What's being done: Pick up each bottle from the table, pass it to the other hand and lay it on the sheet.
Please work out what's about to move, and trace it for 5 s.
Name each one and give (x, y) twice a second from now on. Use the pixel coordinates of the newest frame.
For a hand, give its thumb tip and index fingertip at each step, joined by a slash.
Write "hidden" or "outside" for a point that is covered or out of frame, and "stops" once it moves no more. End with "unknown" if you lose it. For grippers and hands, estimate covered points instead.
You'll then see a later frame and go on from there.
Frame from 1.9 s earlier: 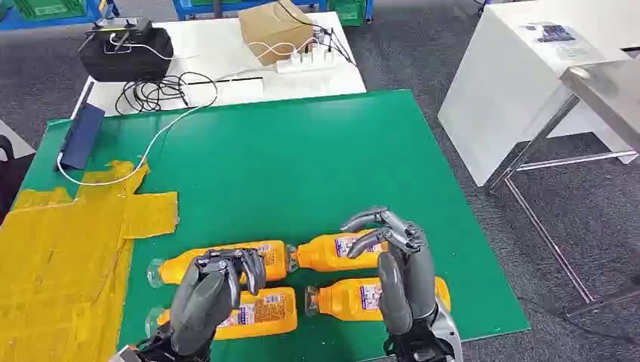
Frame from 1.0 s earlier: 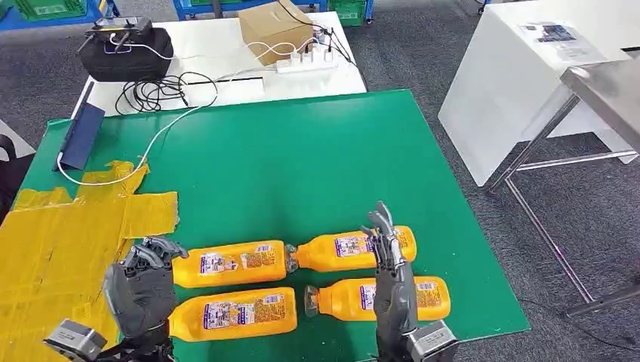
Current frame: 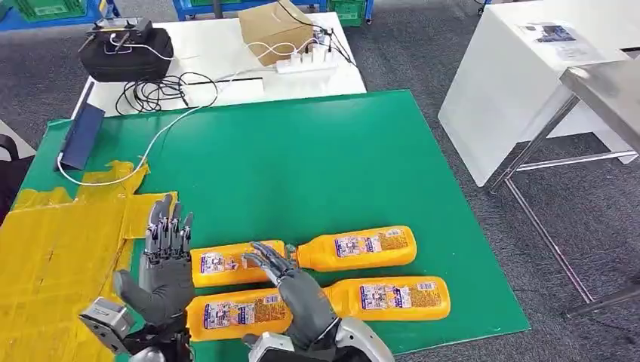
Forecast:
orange detergent bottle: (226, 315) (226, 315) (226, 313) (223, 313) (217, 320) (215, 318) (208, 291) (227, 255) (238, 257) (228, 275) (218, 283)
left robot hand: (118, 274)/(157, 203) (93, 279)/(121, 197) (95, 281)/(118, 194) (94, 277)/(116, 190) (92, 266)/(113, 183) (14, 286)/(20, 210) (2, 320)/(2, 272) (21, 316)/(25, 258) (116, 279)/(134, 212) (158, 316)/(161, 230) (175, 321)/(170, 245)
right robot hand: (246, 339)/(243, 256) (241, 345)/(233, 278) (244, 343)/(235, 284) (245, 342)/(236, 286) (245, 342)/(228, 292) (244, 340)/(231, 291) (239, 341)/(235, 279) (237, 329)/(258, 253) (245, 337)/(270, 256) (245, 354)/(260, 269) (241, 357)/(249, 274)

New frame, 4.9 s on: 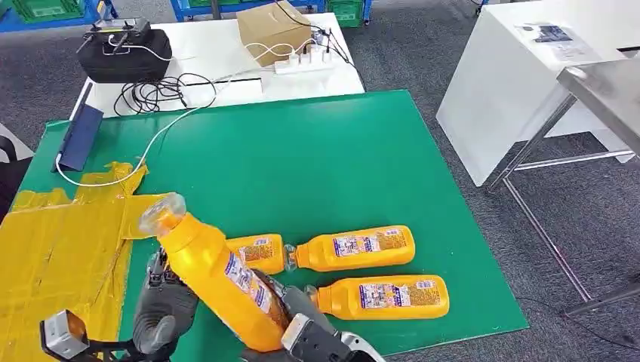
orange detergent bottle: (222, 278) (203, 301) (205, 304) (169, 277) (125, 236) (117, 210) (146, 212) (141, 212) (139, 214) (93, 229) (46, 243)
left robot hand: (168, 320)/(163, 248) (203, 323)/(200, 234) (205, 325)/(212, 255) (181, 296)/(171, 243) (152, 246)/(123, 201) (151, 217)/(123, 174) (176, 227)/(169, 182) (170, 229)/(167, 183) (188, 206)/(183, 149) (204, 176)/(181, 113) (204, 169)/(165, 105)
right robot hand: (243, 356)/(254, 271) (235, 360)/(230, 285) (235, 360)/(230, 287) (259, 330)/(254, 250) (266, 293)/(265, 210) (260, 265)/(259, 185) (252, 259)/(244, 192) (258, 268)/(245, 209) (269, 275)/(258, 220) (270, 282)/(259, 225) (258, 286)/(245, 226)
person's right hand: outside outside outside (2, 208)/(5, 214) outside outside outside outside (72, 195)/(83, 203) (46, 215)/(60, 223) (50, 214)/(70, 224)

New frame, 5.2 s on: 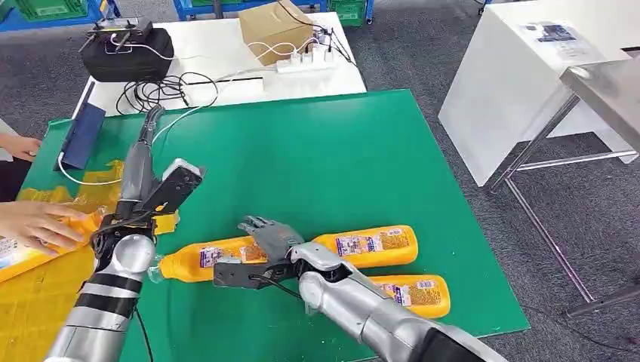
orange detergent bottle: (36, 247) hidden (0, 200) (139, 132) (141, 106) (143, 80) stops
orange detergent bottle: (219, 259) (216, 265) (213, 269) (216, 250) (246, 198) (276, 146) (234, 162) (202, 181) (183, 204) (164, 227) (157, 236)
left robot hand: (203, 171)/(161, 106) (210, 166)/(168, 100) (199, 151)/(160, 98) (15, 170)/(35, 106) (65, 189)/(74, 127) (116, 209)/(113, 147) (138, 230)/(138, 161) (153, 244)/(155, 174) (157, 248)/(162, 186) (160, 252)/(168, 198) (161, 253)/(170, 203)
right robot hand: (252, 288)/(239, 226) (245, 295)/(232, 242) (245, 294)/(233, 247) (245, 283)/(243, 236) (257, 247)/(273, 199) (268, 212)/(303, 162) (244, 231)/(271, 173) (224, 251)/(245, 188) (210, 271)/(226, 208) (196, 291)/(207, 229) (190, 299)/(200, 237)
person's right hand: (65, 205)/(87, 216) outside outside (92, 105)/(117, 98) (82, 85)/(103, 85) (73, 65)/(89, 72) outside outside outside outside outside

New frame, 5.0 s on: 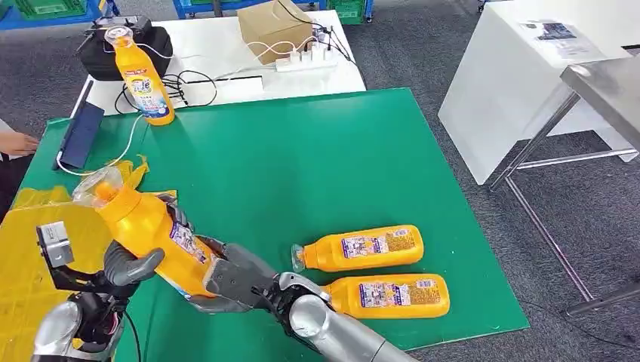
orange detergent bottle: (157, 236) (131, 236) (85, 244) (78, 272) (80, 275) (84, 268) (53, 274) (0, 285) hidden hidden (97, 112)
orange detergent bottle: (380, 297) (380, 297) (380, 297) (380, 297) (381, 298) (386, 306) (392, 312) (396, 314) (343, 238) (329, 208) (251, 205)
left robot hand: (161, 253)/(170, 203) (154, 252)/(145, 197) (128, 254)/(110, 206) (120, 280)/(110, 232) (127, 287)/(118, 235) (148, 278)/(131, 222) (153, 262)/(130, 205) (147, 242)/(123, 185) (116, 287)/(107, 211) (126, 298)/(118, 206) (156, 286)/(155, 185)
right robot hand: (190, 299)/(200, 237) (220, 281)/(230, 207) (274, 270)/(286, 184) (323, 300)/(317, 221) (359, 322)/(349, 260) (379, 334)/(373, 281) (389, 340)/(387, 288) (395, 342)/(396, 292) (334, 285)/(366, 231) (321, 253)/(352, 199) (264, 245)/(275, 190)
person's right hand: outside outside outside outside outside (42, 257)/(39, 277) (27, 255)/(28, 269) (2, 252)/(11, 257) outside outside (42, 88)/(62, 82)

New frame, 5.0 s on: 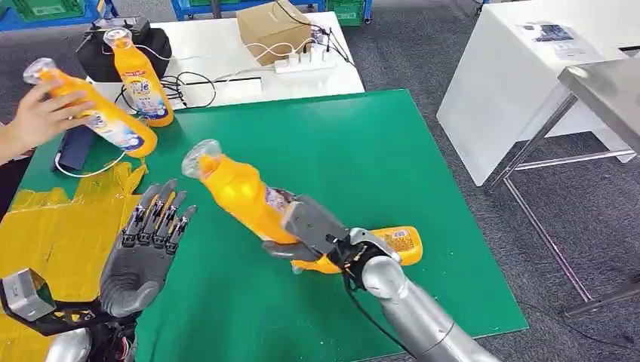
orange detergent bottle: (97, 112) (122, 105) (147, 97) stops
orange detergent bottle: (251, 205) (222, 224) (193, 243) (200, 255) (207, 263) (240, 242) (362, 214) (325, 198) (254, 207) (187, 252) (180, 266)
left robot hand: (156, 286)/(155, 185) (159, 283)/(152, 200) (162, 280)/(148, 215) (176, 283)/(168, 199) (193, 287)/(184, 197) (181, 306)/(173, 212) (163, 325)/(162, 229) (159, 315)/(162, 214) (168, 306)/(172, 200) (180, 297)/(185, 194) (191, 289)/(200, 188)
right robot hand: (264, 245)/(275, 190) (236, 268)/(246, 208) (208, 292)/(218, 226) (213, 301)/(222, 237) (217, 307)/(230, 245) (237, 289)/(270, 225) (326, 256)/(380, 210) (306, 240)/(349, 195) (256, 254)/(280, 198) (209, 300)/(215, 234) (199, 313)/(206, 246)
person's right hand: (42, 88)/(62, 82) (23, 94)/(46, 83) (5, 100)/(29, 84) outside outside outside outside outside outside outside outside

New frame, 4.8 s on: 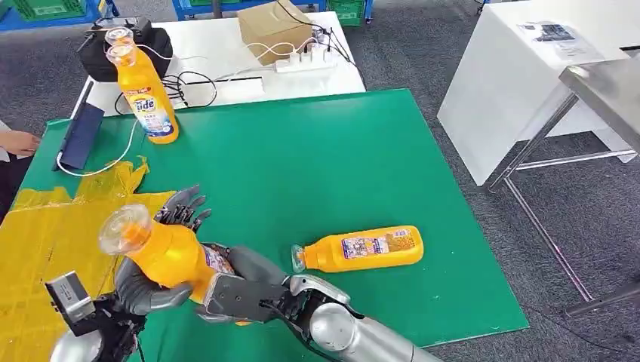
orange detergent bottle: (178, 264) (184, 269) (189, 272) (186, 276) (184, 281) (150, 263) (123, 256) (106, 262) (92, 250) (94, 246) (81, 251)
orange detergent bottle: (360, 249) (360, 249) (360, 249) (360, 249) (360, 249) (360, 249) (360, 249) (360, 249) (360, 249) (362, 253) (366, 260)
left robot hand: (189, 288)/(198, 187) (193, 290)/(203, 189) (197, 292)/(212, 202) (198, 299)/(204, 226) (199, 306)/(196, 250) (178, 288)/(174, 235) (163, 275)/(159, 228) (155, 270)/(156, 228) (148, 258)/(154, 206) (176, 252)/(175, 195) (205, 233)/(196, 172)
right robot hand: (197, 311)/(205, 244) (201, 316)/(208, 250) (202, 317)/(213, 253) (203, 320)/(206, 247) (205, 322)/(198, 241) (256, 277)/(260, 193) (300, 254)/(303, 172) (332, 261)/(320, 190) (358, 260)/(346, 201) (373, 275)/(356, 220) (379, 282)/(364, 237)

